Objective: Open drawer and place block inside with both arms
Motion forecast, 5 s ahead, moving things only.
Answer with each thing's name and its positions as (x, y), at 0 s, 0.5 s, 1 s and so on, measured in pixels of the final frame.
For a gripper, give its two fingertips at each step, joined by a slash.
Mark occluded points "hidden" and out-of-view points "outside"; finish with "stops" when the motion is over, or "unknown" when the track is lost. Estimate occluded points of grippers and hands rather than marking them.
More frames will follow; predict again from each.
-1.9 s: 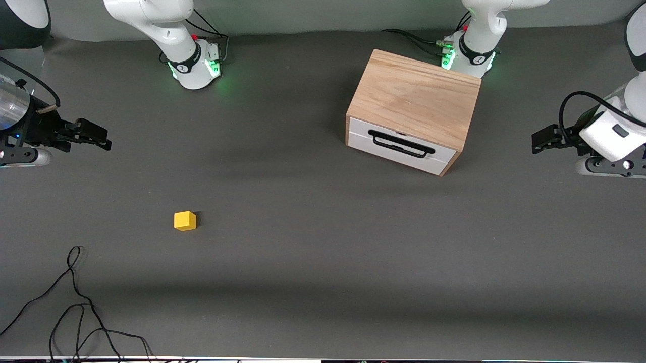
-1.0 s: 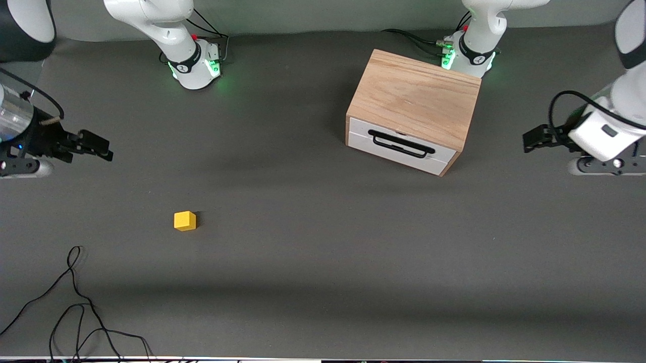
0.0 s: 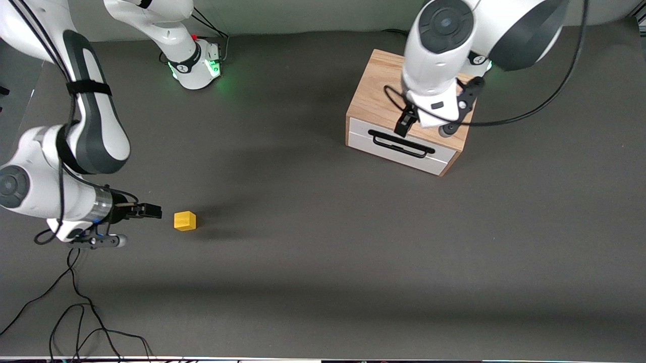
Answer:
white-fronted wooden drawer: (411, 120) (411, 120) (411, 120) (411, 120) (410, 120) (410, 121) (407, 130) (402, 141) (398, 150) (397, 153) (395, 157)
robot's left gripper: (404, 129)/(423, 98) (397, 146)/(407, 112) (392, 164)/(400, 135) (393, 173)/(401, 145) (393, 173)/(401, 145) (393, 177)/(401, 150) (390, 188)/(398, 161) (382, 203)/(391, 176) (376, 214)/(385, 187) (373, 219)/(382, 192) (376, 240)/(382, 212)
robot's right gripper: (130, 216)/(159, 215) (146, 223)/(175, 222) (149, 224)/(177, 223) (153, 227)/(180, 226) (157, 228)/(183, 227) (162, 229)/(188, 228) (165, 227)/(191, 226) (171, 224)/(196, 223) stops

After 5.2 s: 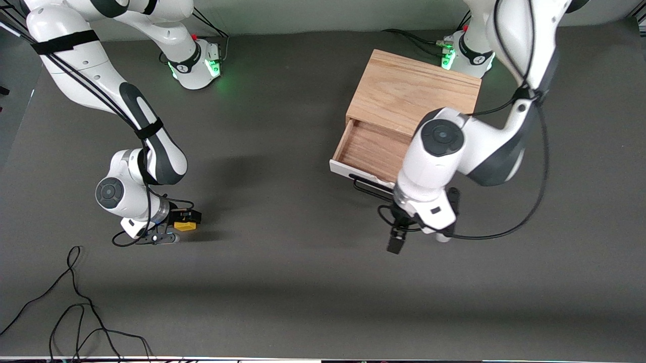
yellow block: (185, 221) (185, 221) (186, 221) (212, 207) (263, 187) (332, 164) (377, 151) (379, 155) stops
robot's left gripper: (392, 248)/(400, 218) (471, 203)/(495, 176) (536, 156)/(576, 146) (533, 138)/(575, 137) (539, 144)/(580, 143) (540, 148)/(581, 147) (538, 149)/(578, 149) (534, 150)/(575, 151) (536, 154)/(577, 155) (535, 153)/(576, 154) (539, 150)/(582, 150)
robot's right gripper: (174, 223)/(198, 221) (180, 223)/(194, 222) (179, 222)/(194, 220) (199, 209)/(217, 208) (244, 187)/(263, 190) (326, 161)/(344, 167) (370, 148)/(387, 153) (369, 156)/(386, 161) (369, 159)/(385, 163) (371, 157)/(391, 163) (368, 158)/(396, 166)

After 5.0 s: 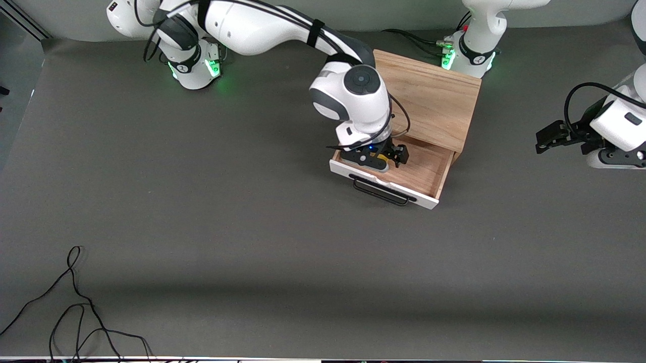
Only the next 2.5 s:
robot's right gripper: (368, 157)/(396, 166) (327, 164)/(359, 175) (239, 186)/(272, 197) (133, 189)/(167, 198) (80, 172)/(115, 173) (69, 165)/(105, 164)

